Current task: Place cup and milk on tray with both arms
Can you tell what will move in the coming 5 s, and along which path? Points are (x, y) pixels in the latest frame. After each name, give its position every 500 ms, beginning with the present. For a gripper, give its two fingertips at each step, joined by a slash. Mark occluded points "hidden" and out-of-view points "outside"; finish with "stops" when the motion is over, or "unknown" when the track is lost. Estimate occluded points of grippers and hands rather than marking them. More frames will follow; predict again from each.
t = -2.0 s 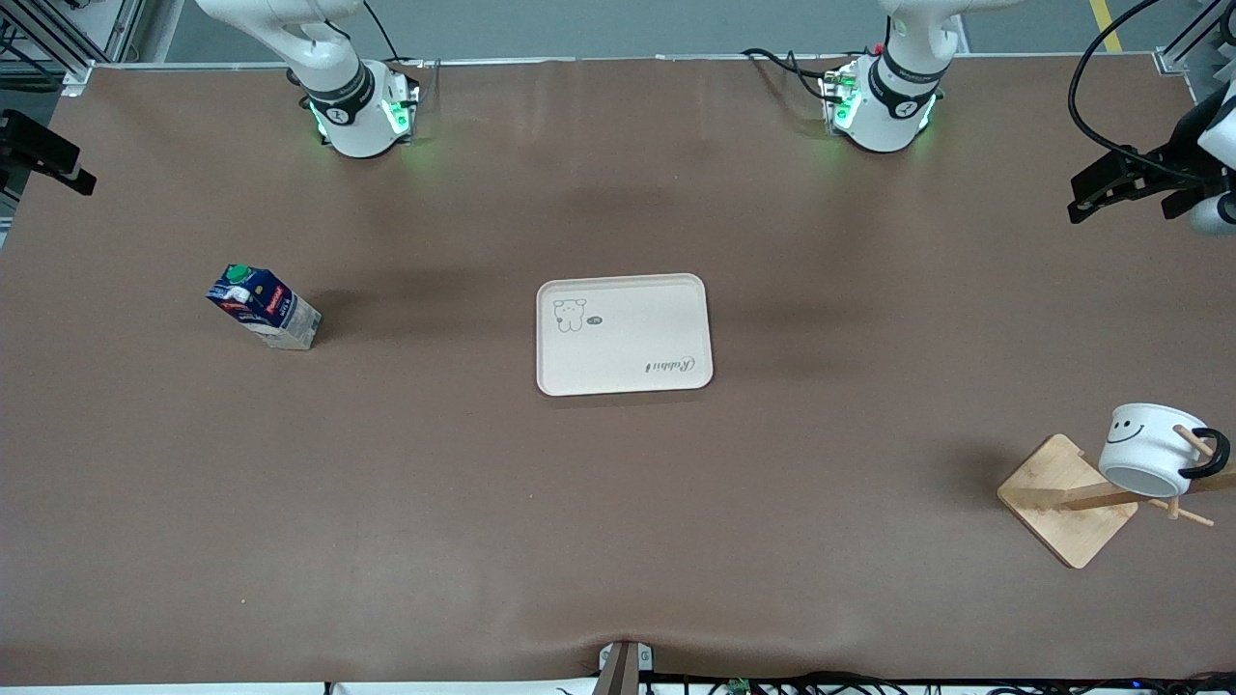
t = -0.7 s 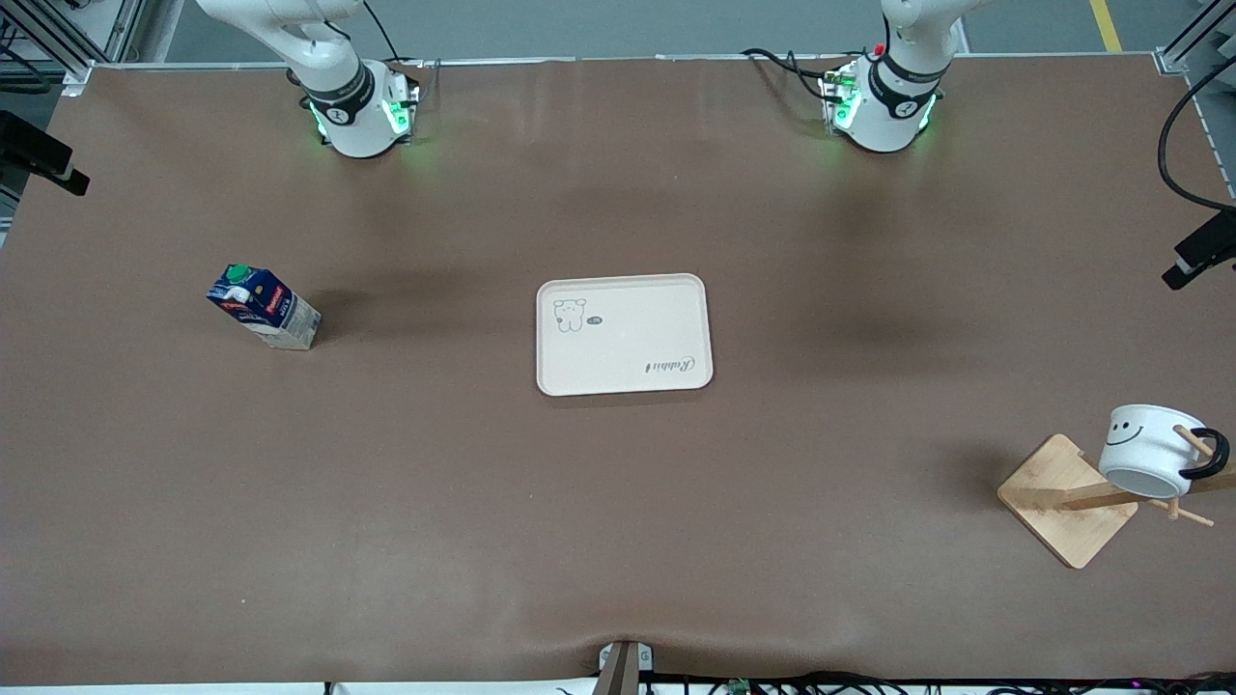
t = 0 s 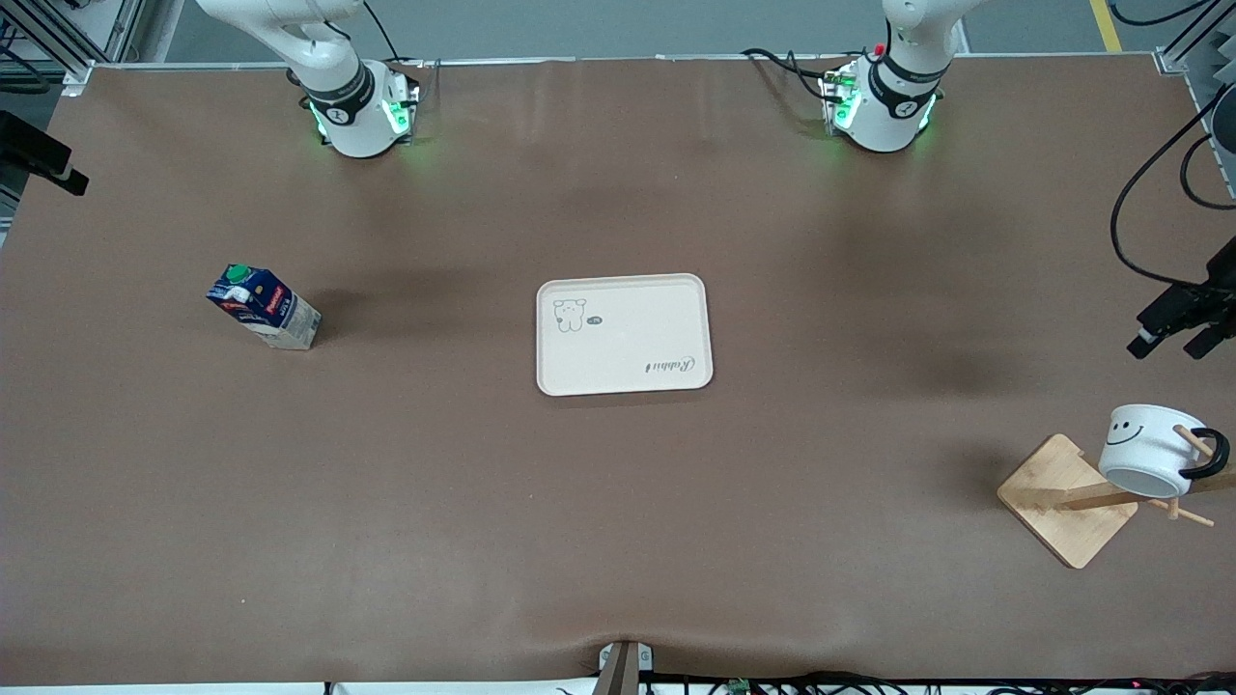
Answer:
white smiley mug: (1157, 450) (1157, 450) (1157, 450) (1157, 450) (1159, 452) (1157, 453) (1143, 443) (1099, 404) (940, 365) (808, 332) (734, 317)
robot's left gripper: (1142, 357)/(1195, 357) (1131, 394)/(1181, 393) (1135, 412)/(1178, 413) (1134, 423)/(1174, 426) (1127, 434)/(1154, 437) (1126, 439)/(1132, 440) (1115, 431)/(1121, 432) (1071, 386)/(1076, 387) (909, 346)/(914, 345) (783, 317)/(788, 315) (689, 297)/(693, 295)
robot's right gripper: (0, 181)/(82, 187) outside/(82, 188) (1, 182)/(83, 188) (0, 182)/(82, 189) outside/(80, 189) outside/(79, 189) outside/(79, 189) outside/(79, 189) outside/(79, 190) outside/(79, 191) (51, 230)/(125, 237)

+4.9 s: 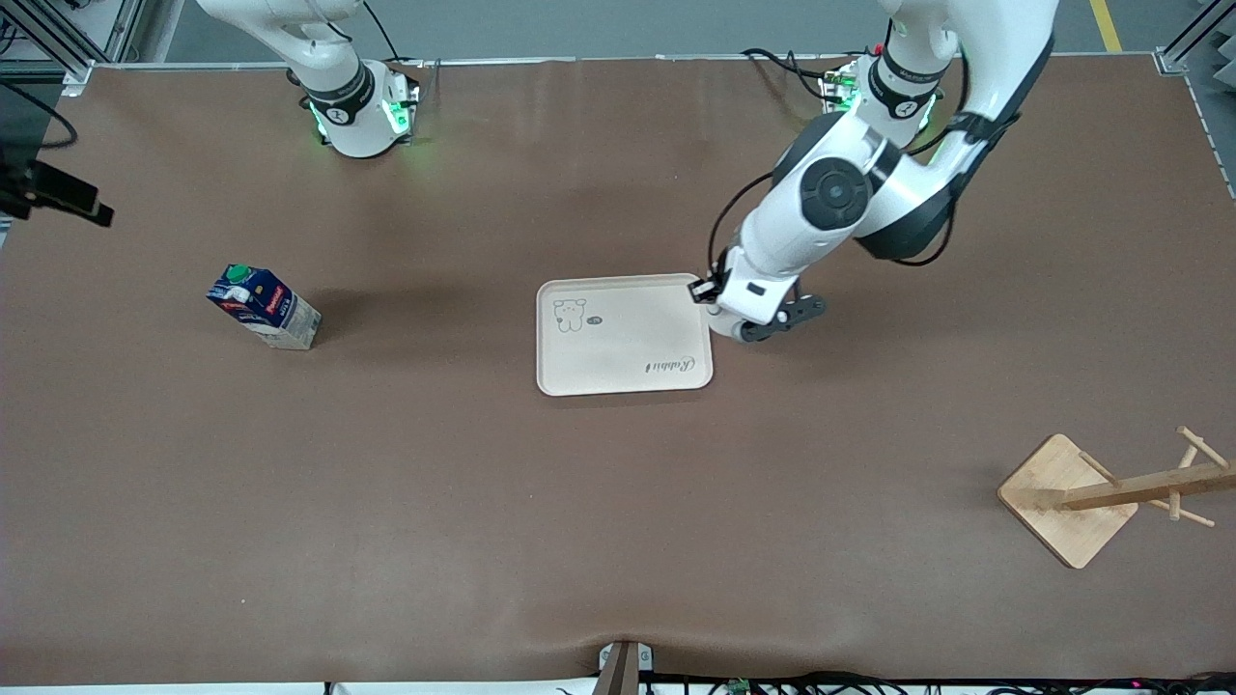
white smiley mug: (734, 317) hidden hidden hidden (680, 303) stops
blue and white milk carton: (266, 307) (266, 307) (266, 307) (266, 307) (266, 307) (266, 307) (260, 316) (318, 311) (429, 291) (511, 292) (570, 311)
robot's left gripper: (712, 300)/(717, 299) (655, 301)/(659, 299) (652, 309)/(657, 305) (645, 335)/(677, 311) (687, 376)/(734, 344) (851, 417)/(909, 394) (971, 390)/(1040, 374) (1031, 350)/(1114, 336) (1058, 262)/(1141, 247) (1056, 249)/(1137, 233) (1057, 249)/(1138, 233)
robot's right gripper: (28, 209)/(105, 216) (60, 248)/(133, 255) (93, 301)/(163, 308) (99, 274)/(168, 282) (145, 282)/(206, 291) (188, 277)/(242, 286) (229, 274)/(262, 279) (235, 264)/(269, 268) (413, 227)/(448, 232) (502, 257)/(535, 261) (553, 268)/(585, 272)

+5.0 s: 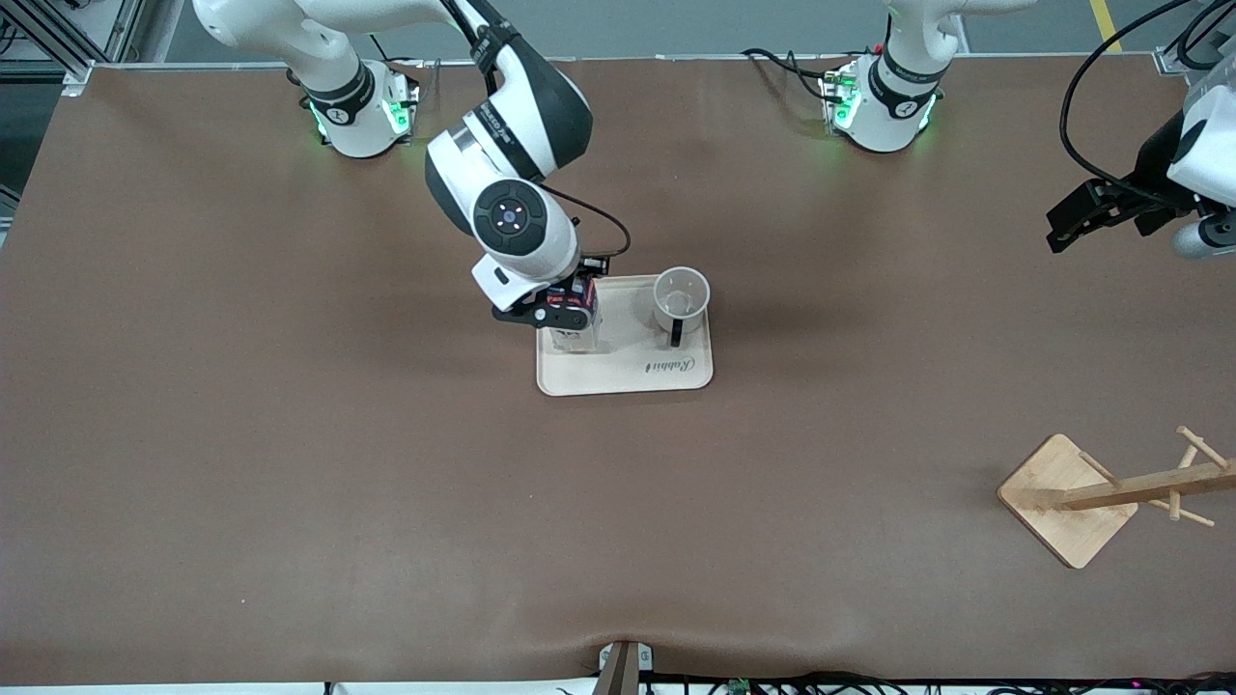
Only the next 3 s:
robot's left gripper: (1057, 249)/(1138, 233) (1065, 250)/(1145, 233) (1065, 249)/(1145, 232) (1066, 247)/(1148, 234) (1073, 246)/(1157, 233) (1077, 238)/(1161, 226) (1076, 232)/(1161, 220)
robot's right gripper: (553, 268)/(585, 272) (551, 272)/(587, 276) (514, 270)/(576, 280) (416, 261)/(479, 287) (293, 238)/(363, 268) (135, 248)/(206, 262) (58, 246)/(134, 251)

